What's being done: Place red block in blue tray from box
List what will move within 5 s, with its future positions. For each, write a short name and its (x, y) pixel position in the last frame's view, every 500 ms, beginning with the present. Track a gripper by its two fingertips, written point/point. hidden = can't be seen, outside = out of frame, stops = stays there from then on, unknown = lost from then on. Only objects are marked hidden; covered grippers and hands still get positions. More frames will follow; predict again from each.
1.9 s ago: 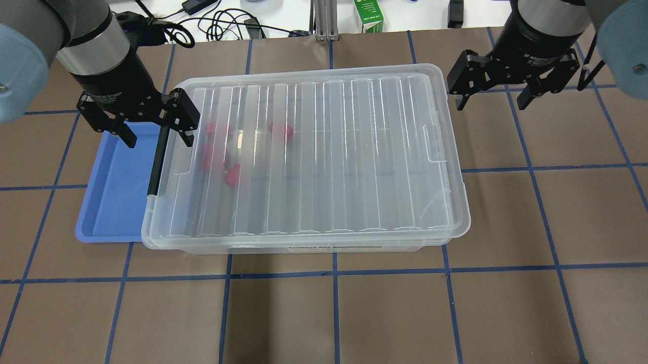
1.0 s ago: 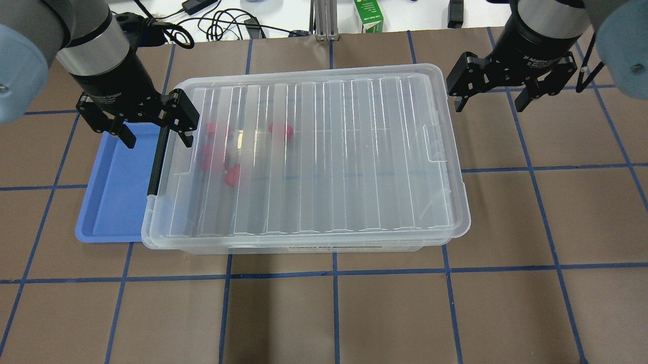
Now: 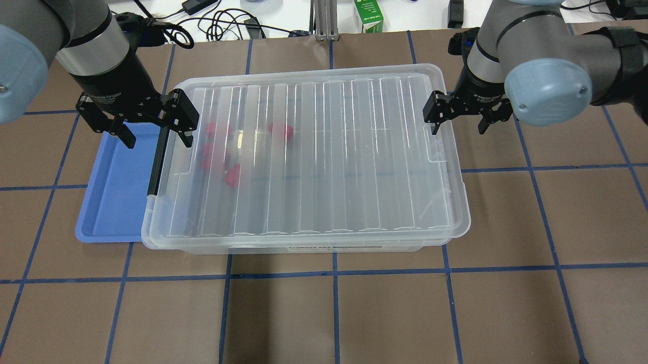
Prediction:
clear plastic box lid: (308, 156) (311, 156) (330, 155) (351, 154) (371, 154) (397, 154) (417, 154) (426, 154) stops
robot's left gripper: (136, 145)/(189, 143) (137, 145)/(189, 143) (136, 145)/(189, 143) (137, 146)/(189, 144) (139, 145)/(191, 144) (142, 146)/(192, 145) (140, 148)/(187, 146) (158, 151)/(199, 150) (177, 156)/(207, 158) (197, 158)/(224, 162) (208, 168)/(232, 172)
robot's right gripper: (435, 131)/(478, 131) (435, 135)/(477, 133) (456, 133)/(498, 130) (484, 130)/(526, 126) (506, 129)/(549, 122) (530, 130)/(572, 122) (557, 133)/(600, 125) (560, 133)/(603, 126) (571, 121)/(616, 114) (616, 93)/outside (598, 93)/outside

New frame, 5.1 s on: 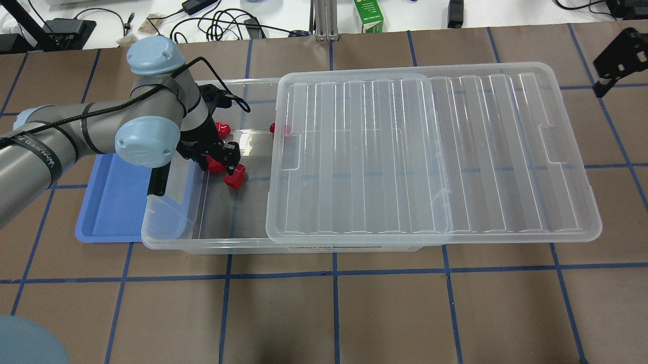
red block: (235, 176) (234, 176) (232, 177) (230, 171) (229, 165) (197, 153) (143, 137) (97, 125) (113, 152) (132, 170) (138, 175)
robot's left gripper: (209, 170)/(233, 174) (216, 173)/(239, 177) (220, 177)/(243, 181) (224, 177)/(243, 180) (228, 171)/(240, 173) (214, 146)/(228, 149) (161, 115)/(177, 116) (92, 127)/(107, 126) (111, 154)/(124, 153) (130, 174)/(142, 172) (135, 178)/(147, 177)
robot's right gripper: (581, 92)/(642, 90) (499, 95)/(558, 94) (491, 94)/(549, 92) (491, 93)/(549, 91) (491, 92)/(549, 90) (491, 91)/(549, 89) (495, 89)/(553, 86) (551, 86)/(609, 79) (642, 98)/outside outside (612, 141)/outside

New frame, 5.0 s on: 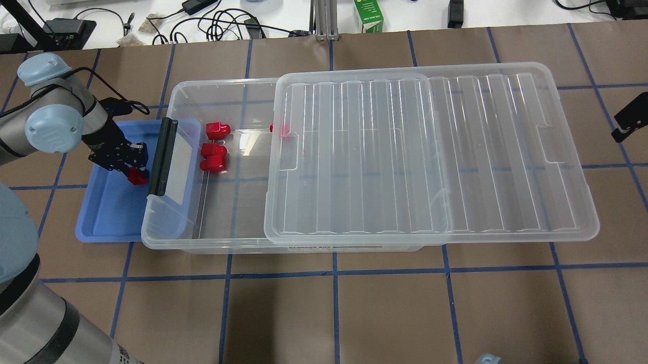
clear plastic box lid: (424, 154) (424, 154) (423, 154) (410, 153) (369, 153) (336, 155) (322, 155) (309, 156) stops
robot's left gripper: (135, 178)/(147, 177) (126, 176)/(152, 172) (103, 154)/(138, 151) (68, 120)/(111, 115) (116, 109)/(163, 107) (149, 126)/(199, 124) (151, 144)/(201, 145) (143, 146)/(193, 148) stops
robot's right gripper: (614, 139)/outside (596, 150)/(642, 150) (582, 154)/(627, 155) (561, 150)/(606, 151) (520, 141)/(565, 142) (483, 134)/(527, 134) (458, 132)/(501, 131) (460, 123)/(503, 120) (477, 98)/(528, 95) (474, 104)/(531, 100) (464, 107)/(522, 101)

